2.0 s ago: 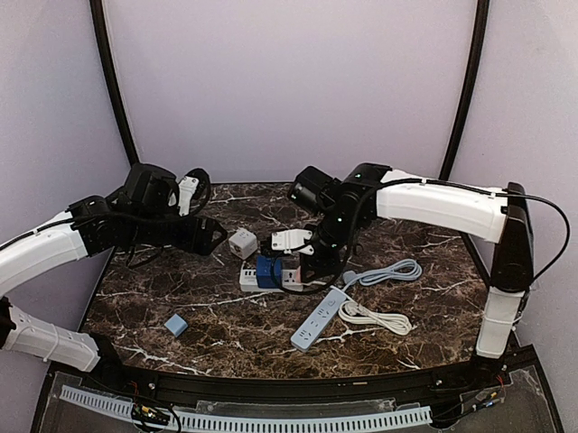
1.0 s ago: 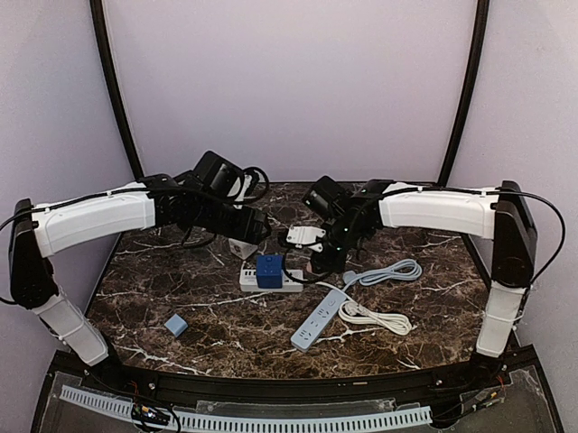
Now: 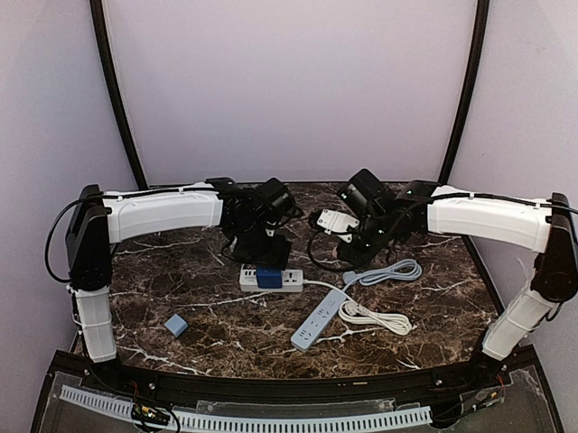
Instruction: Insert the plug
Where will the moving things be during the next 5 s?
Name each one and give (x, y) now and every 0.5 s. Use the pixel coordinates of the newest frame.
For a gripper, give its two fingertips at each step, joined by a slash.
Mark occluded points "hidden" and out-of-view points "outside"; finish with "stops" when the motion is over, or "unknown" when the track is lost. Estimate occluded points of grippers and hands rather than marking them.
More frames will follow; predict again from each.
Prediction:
pink plug: (341, 253) (342, 256) (343, 259) (343, 261) (341, 264) (335, 271) (326, 280) (318, 275) (302, 284) (299, 291) (297, 290)
white power strip: (271, 280) (272, 281) (272, 283) (275, 287) (278, 291) stops
dark blue cube adapter: (269, 271) (268, 272) (268, 274) (269, 278) (273, 281) stops
light blue power strip: (319, 319) (319, 322) (320, 324) (324, 333) (330, 343) (335, 351) stops
robot's left gripper: (255, 262)/(284, 267) (259, 264)/(281, 268) (258, 264)/(278, 271) (262, 274)/(279, 285) (269, 282)/(284, 295) (265, 273)/(280, 288) (263, 267)/(286, 289) (255, 237)/(282, 252) (212, 210)/(239, 220) (198, 203)/(226, 211) (196, 204)/(223, 212)
robot's right gripper: (341, 256)/(345, 248) (344, 262)/(348, 255) (344, 263)/(347, 255) (344, 268)/(347, 260) (347, 274)/(350, 266) (329, 281)/(332, 273) (324, 287)/(328, 279) (313, 279)/(318, 272) (295, 288)/(301, 282) (289, 294)/(295, 289) (292, 293)/(298, 287)

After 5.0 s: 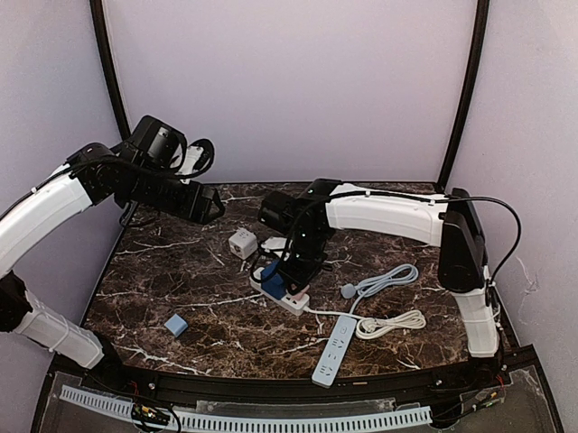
robot's left gripper: (196, 204)/(223, 212) (195, 208)/(222, 216) (194, 212)/(221, 220) (191, 216)/(217, 222) (191, 215)/(217, 221) (191, 220)/(217, 226) (191, 221)/(216, 227) (194, 220)/(219, 225) (196, 219)/(221, 225) (199, 221)/(224, 227) (200, 222)/(225, 228)

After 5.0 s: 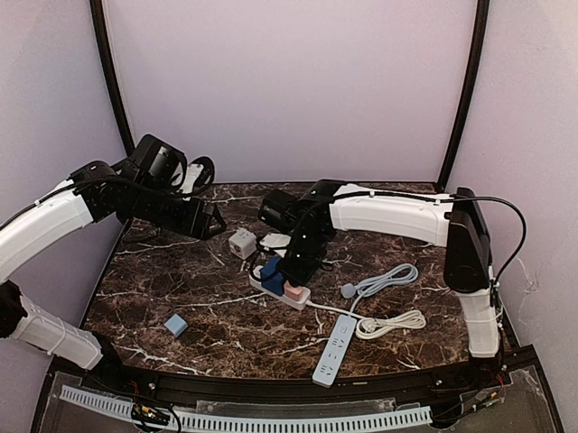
robot's left gripper: (200, 222)/(225, 228) (209, 223)/(234, 229) (215, 216)/(240, 222) (216, 213)/(240, 219) (216, 213)/(241, 219) (214, 211)/(238, 217) (214, 212)/(238, 218) (213, 213)/(237, 219) (202, 216)/(232, 224) (158, 234)/(193, 242) (159, 269)/(189, 275)
robot's right gripper: (294, 284)/(297, 281) (294, 278)/(295, 277) (294, 276)/(295, 275) (294, 276)/(295, 274) (290, 275)/(295, 271) (298, 284)/(299, 283) (294, 288)/(295, 287) (297, 305)/(297, 304) (291, 292)/(293, 290) (295, 253)/(303, 247) (305, 231)/(330, 221)

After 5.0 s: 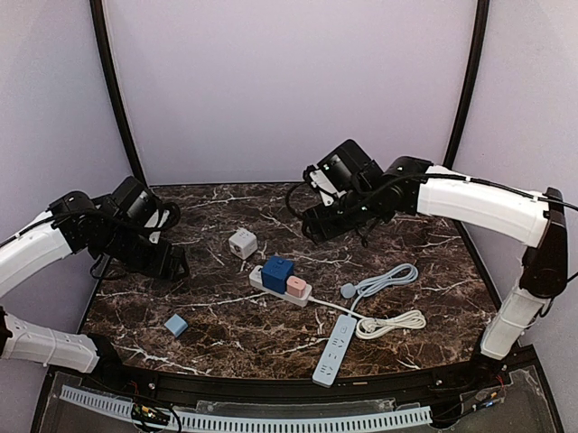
light blue plug: (176, 325) (176, 325) (176, 325) (176, 325) (176, 325) (176, 325) (187, 319) (197, 313) (208, 307) (229, 260) (244, 218)
robot's left gripper: (158, 267)/(188, 272) (165, 307)/(192, 315) (157, 327)/(183, 338) (159, 331)/(182, 341) (165, 320)/(190, 335) (163, 320)/(188, 334) (170, 329)/(186, 339) (188, 320)/(200, 325) (205, 310)/(218, 311) (225, 270)/(237, 266) (246, 219)/(254, 207)
robot's right gripper: (304, 231)/(329, 221) (305, 233)/(332, 223) (305, 235)/(333, 224) (304, 233)/(331, 222) (304, 232)/(331, 221) (304, 232)/(331, 221) (306, 232)/(333, 220) (311, 234)/(338, 221) (313, 231)/(340, 220) (302, 212)/(329, 203) (288, 189)/(312, 176)

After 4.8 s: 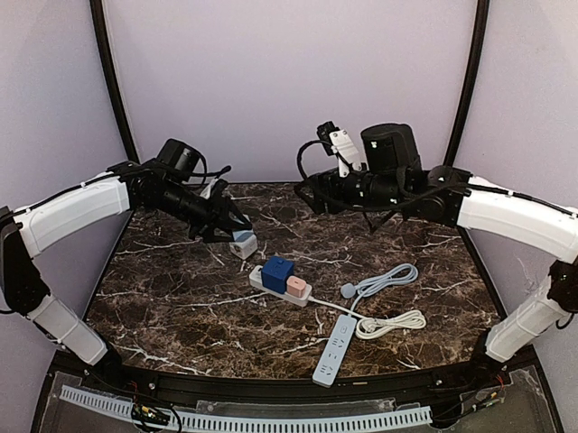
light blue plug: (241, 230) (249, 200) (253, 184) (252, 172) (251, 170) (251, 171) (251, 173) (250, 175) (267, 183) (295, 196) (323, 209)
robot's left gripper: (239, 237)/(249, 228) (251, 207)/(255, 191) (254, 184)/(254, 166) (253, 180)/(252, 163) (254, 178)/(253, 161) (254, 177)/(253, 160) (254, 180)/(253, 163) (253, 181)/(252, 164) (251, 196)/(249, 159) (239, 209)/(238, 169) (215, 221)/(226, 189)
robot's right gripper: (295, 190)/(321, 180) (267, 185)/(292, 172) (243, 188)/(268, 179) (243, 174)/(266, 168) (245, 170)/(263, 166) (243, 167)/(254, 164) (243, 172)/(256, 168) (245, 173)/(252, 171) (253, 181)/(261, 179) (287, 183)/(295, 180) (320, 210)/(328, 206)

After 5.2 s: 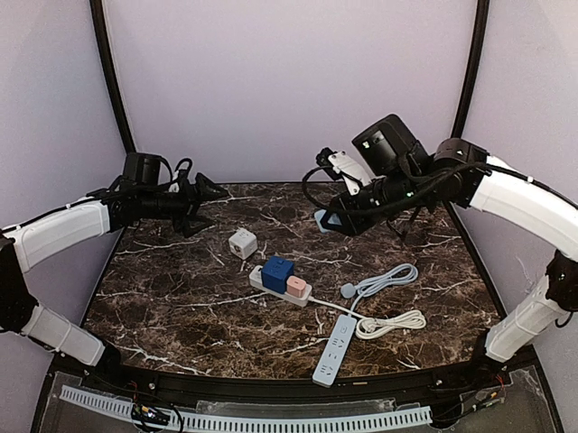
light blue plug: (328, 220) (334, 279) (339, 315) (343, 327) (343, 331) (342, 329) (342, 329) (341, 334) stops
robot's left gripper: (211, 222)/(227, 194) (204, 225)/(225, 205) (197, 227)/(220, 210) (195, 236)/(218, 222) (194, 237)/(218, 222) (194, 240)/(217, 224) (194, 241)/(217, 225) (197, 245)/(220, 229) stops
robot's right gripper: (324, 223)/(332, 219) (331, 288)/(338, 282) (334, 324)/(343, 321) (336, 330)/(346, 333) (335, 325)/(344, 331) (336, 324)/(345, 330) (336, 329)/(345, 333) (335, 334)/(344, 338) stops

